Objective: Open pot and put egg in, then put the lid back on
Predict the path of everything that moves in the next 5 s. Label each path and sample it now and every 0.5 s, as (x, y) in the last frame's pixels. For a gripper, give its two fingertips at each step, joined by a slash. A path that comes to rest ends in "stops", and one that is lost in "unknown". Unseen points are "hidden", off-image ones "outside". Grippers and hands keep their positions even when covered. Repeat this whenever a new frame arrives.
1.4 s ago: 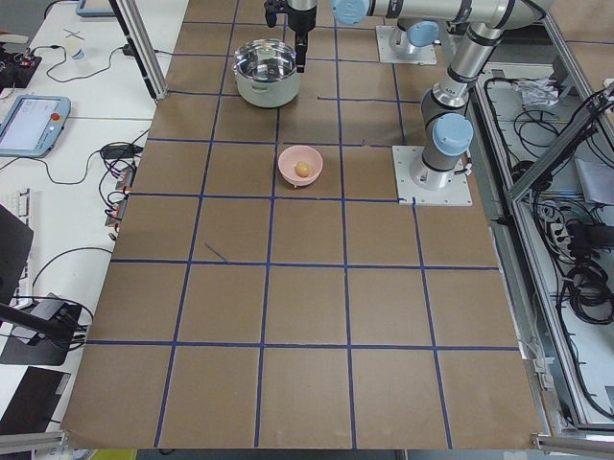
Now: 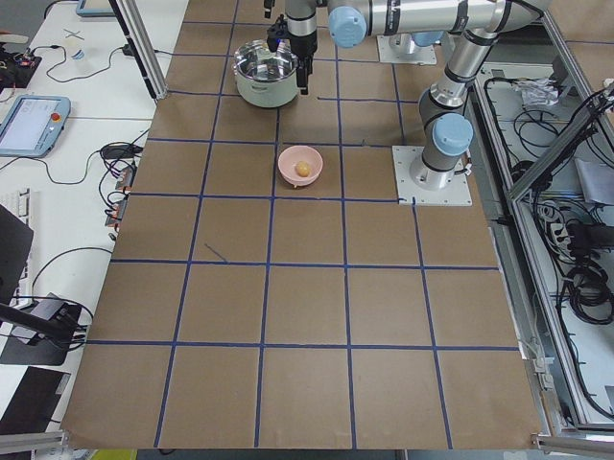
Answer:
glass pot lid: (265, 59) (265, 59) (265, 59) (265, 59) (265, 59) (265, 59) (267, 53) (269, 44) (273, 23) (282, 0) (284, 0)
robot's left gripper: (305, 94)/(309, 75) (314, 139)/(319, 119) (312, 166)/(320, 148) (306, 173)/(313, 155) (305, 176)/(311, 157) (305, 176)/(311, 157) (302, 177)/(308, 157) (300, 178)/(306, 159) stops
robot's right gripper: (267, 19)/(271, 8) (260, 44)/(264, 32) (256, 54)/(262, 42) (257, 59)/(262, 47) (258, 58)/(263, 45) (260, 58)/(264, 50) (262, 56)/(265, 49) (264, 41)/(266, 34) outside outside outside

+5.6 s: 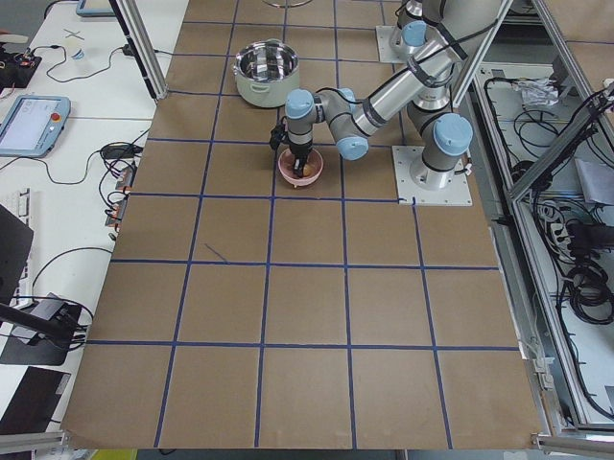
brown egg: (305, 171) (300, 147) (295, 123) (289, 98) (270, 60) (271, 64) (273, 70) (274, 76) stops
glass pot lid: (286, 0) hidden hidden hidden hidden hidden hidden hidden hidden hidden (264, 53)
robot's left gripper: (300, 176)/(303, 166) (298, 175)/(301, 165) (293, 153)/(297, 143) (284, 105)/(286, 95) (264, 67)/(265, 58) (266, 72)/(267, 64) (268, 73)/(270, 61) (278, 55)/(280, 39) (301, 59)/(303, 41) (312, 68)/(312, 49) (311, 67)/(311, 48)
robot's right gripper: outside outside outside outside outside outside outside outside (274, 6)/(276, 0) (261, 35)/(263, 28) (257, 50)/(259, 43)

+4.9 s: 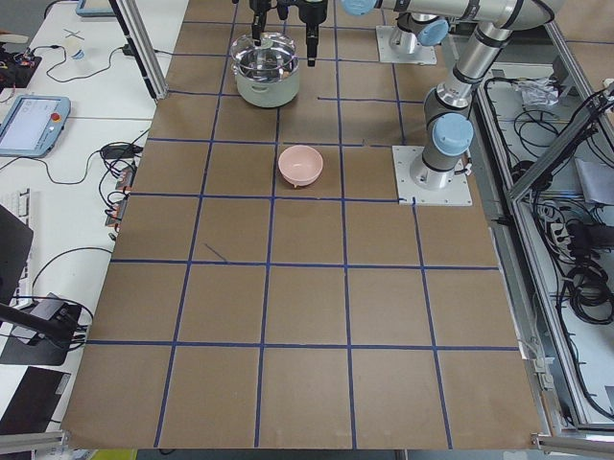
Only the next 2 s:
robot's right gripper: (257, 49)/(260, 42) (258, 53)/(261, 46) (258, 55)/(260, 48) (250, 40)/(254, 27) outside

